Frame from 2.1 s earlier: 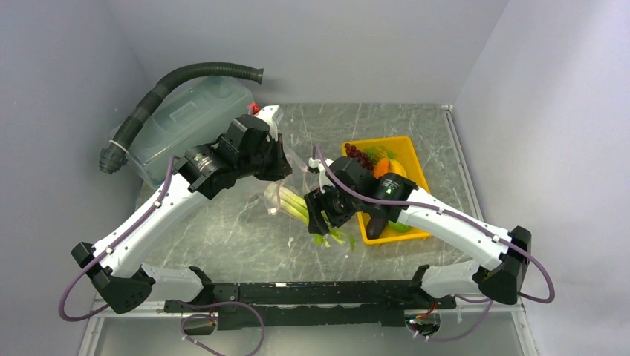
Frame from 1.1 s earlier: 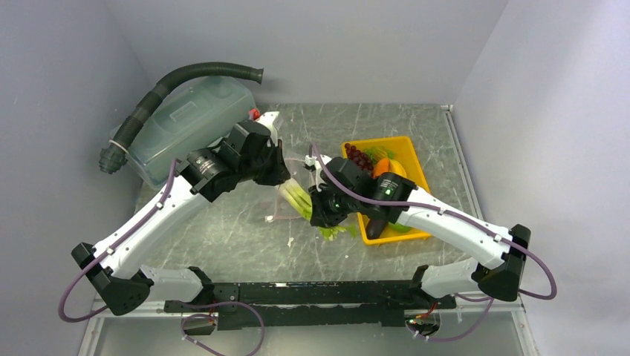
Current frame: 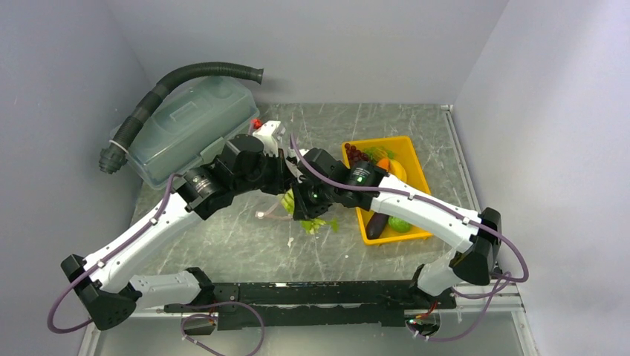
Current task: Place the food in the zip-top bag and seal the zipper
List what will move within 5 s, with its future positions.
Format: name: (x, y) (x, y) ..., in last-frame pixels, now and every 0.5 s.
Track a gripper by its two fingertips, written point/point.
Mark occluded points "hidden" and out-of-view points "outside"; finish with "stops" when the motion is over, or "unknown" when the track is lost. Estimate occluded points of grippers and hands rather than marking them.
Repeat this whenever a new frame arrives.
clear zip-top bag: (282, 185) (286, 189) (289, 195) (292, 204) (296, 213) (295, 218) (294, 221) (291, 224) (289, 225) (291, 217) (295, 196)
celery stalk: (298, 206) (297, 209) (295, 215) (295, 228) (297, 240) (293, 247) (291, 251) (290, 253) (288, 252) (290, 245) (291, 221)
robot's left gripper: (297, 181)/(297, 181) (293, 181)/(293, 181) (292, 183)/(292, 183) (290, 190)/(290, 190) (292, 195)/(292, 195) (292, 198)/(292, 198) (290, 203)/(290, 203) (289, 204)/(289, 204) (289, 204)/(289, 204) (282, 204)/(282, 204) (252, 204)/(252, 204)
robot's right gripper: (296, 216)/(299, 215) (287, 214)/(301, 208) (294, 197)/(312, 190) (327, 161)/(350, 157) (325, 168)/(346, 167) (322, 181)/(342, 184) (312, 184)/(331, 191) (312, 195)/(330, 203) (317, 206)/(323, 209) (317, 185)/(317, 185) (330, 125)/(330, 125)

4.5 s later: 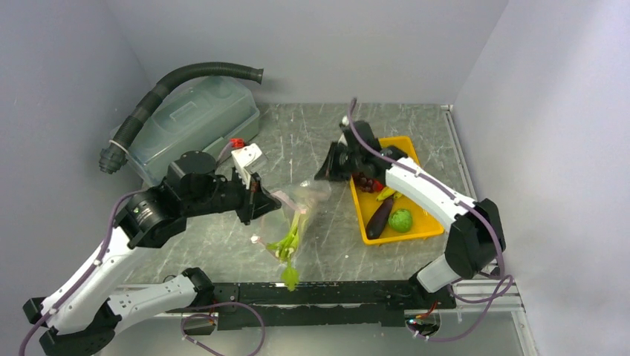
clear zip-top bag: (291, 216) (295, 193) (287, 203) (281, 221) (285, 201) (281, 178) (284, 172) stops
celery stalk: (290, 244) (291, 218) (283, 228) (277, 247) (279, 236) (280, 212) (282, 209) (282, 206) (282, 203) stops
robot's left gripper: (281, 204)/(281, 204) (251, 205)/(251, 205) (264, 207)/(264, 207) (267, 203)/(267, 203) (286, 172)/(286, 172) (279, 142)/(279, 142) (280, 132)/(280, 132) (274, 135)/(274, 135) (273, 142)/(273, 142) stops
robot's right gripper: (316, 178)/(316, 178) (331, 124)/(331, 124) (326, 167)/(326, 167) (325, 188)/(325, 188) (315, 196)/(315, 196) (332, 205)/(332, 205) (327, 191)/(339, 192) (339, 181)/(354, 182) (324, 169)/(341, 167) (301, 165)/(317, 161) (280, 156)/(298, 152)

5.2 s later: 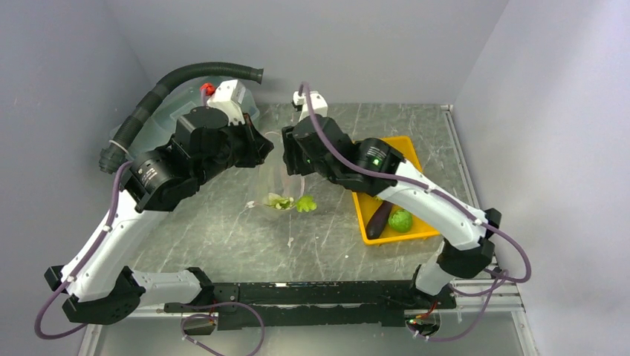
clear zip-top bag: (280, 173) (289, 173) (290, 171) (287, 171) (278, 171) (283, 166) (288, 164) (282, 167) (275, 166) (273, 161) (276, 174)
celery stalk: (285, 202) (293, 193) (291, 200) (286, 200) (273, 203) (282, 192) (288, 190) (269, 192) (265, 189) (264, 182) (268, 191)
robot's left gripper: (272, 144)/(272, 144) (265, 150)/(265, 150) (271, 154)/(271, 154) (277, 153)/(277, 153) (264, 141)/(264, 141) (262, 147)/(262, 147) (275, 146)/(275, 146) (264, 146)/(264, 146) (253, 145)/(253, 145) (252, 135)/(252, 135) (262, 156)/(262, 156)
robot's right gripper: (285, 157)/(299, 153) (297, 140)/(297, 140) (298, 141)/(298, 141) (313, 146)/(313, 146) (298, 146)/(298, 146) (302, 145)/(302, 145) (300, 122)/(300, 122) (303, 138)/(303, 138) (296, 146)/(296, 146) (292, 139)/(292, 139) (299, 161)/(299, 161)

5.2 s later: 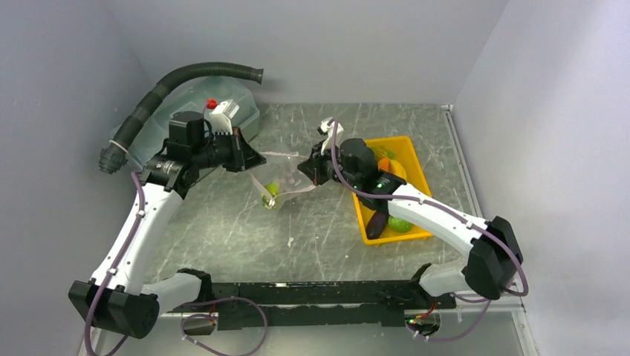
clear zip-top bag: (278, 179) (266, 182) (265, 189) (272, 195) (278, 198) (276, 198) (274, 198) stops
celery stalk: (270, 195) (257, 202) (256, 209) (264, 211) (266, 216) (264, 215) (262, 214) stops
round green fruit: (400, 220) (400, 220) (400, 220) (400, 220) (400, 220) (400, 220) (400, 220) (400, 221) (402, 221) (403, 219) (397, 189)
robot's left gripper: (263, 159)/(263, 159) (257, 155)/(257, 155) (253, 157)/(253, 157) (275, 167)/(275, 167) (290, 171)/(290, 171) (295, 171)/(295, 171) (294, 172)/(294, 172) (287, 173)/(287, 173) stops
robot's right gripper: (300, 165)/(300, 165) (291, 169)/(291, 169) (283, 169)/(283, 169) (300, 172)/(301, 172) (316, 185)/(329, 181) (338, 173)/(358, 168) (374, 178)/(401, 179) (388, 202)/(415, 208) (394, 217)/(418, 226) (400, 216)/(414, 223) (395, 186)/(410, 194)

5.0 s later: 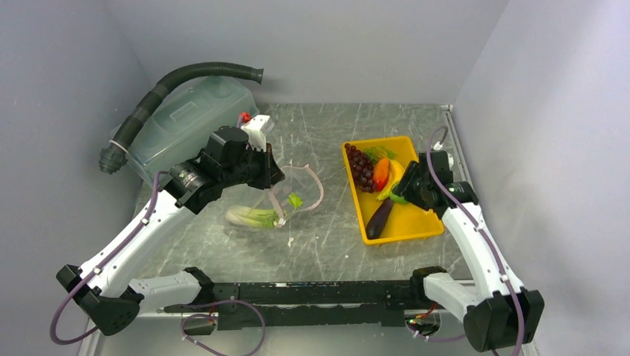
round green fruit: (401, 192) (359, 172) (315, 179) (303, 184) (296, 193) (281, 199) (250, 192) stops
robot's right gripper: (397, 192)/(412, 199) (354, 174)/(368, 175) (308, 186)/(322, 183) (293, 189)/(309, 185) (292, 192)/(307, 187) (288, 190)/(311, 182) (307, 179)/(332, 173) (356, 172)/(386, 170) (381, 177)/(409, 182) (377, 166)/(397, 171) (375, 167)/(393, 172)

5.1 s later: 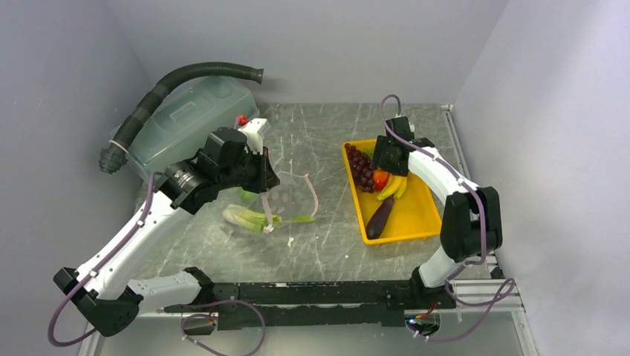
orange-red mango: (381, 174) (381, 174) (383, 173) (380, 153) (354, 149) (324, 173) (302, 191) (294, 198) (276, 201) (261, 202) (262, 202)
robot's right gripper: (375, 168)/(393, 173) (375, 171)/(391, 175) (382, 169)/(391, 172) (386, 147)/(397, 150) (354, 145)/(364, 144) (325, 172)/(332, 165) (301, 194)/(305, 183) (292, 200)/(296, 189) (287, 208)/(300, 181) (297, 196)/(315, 169) (337, 180)/(368, 169)

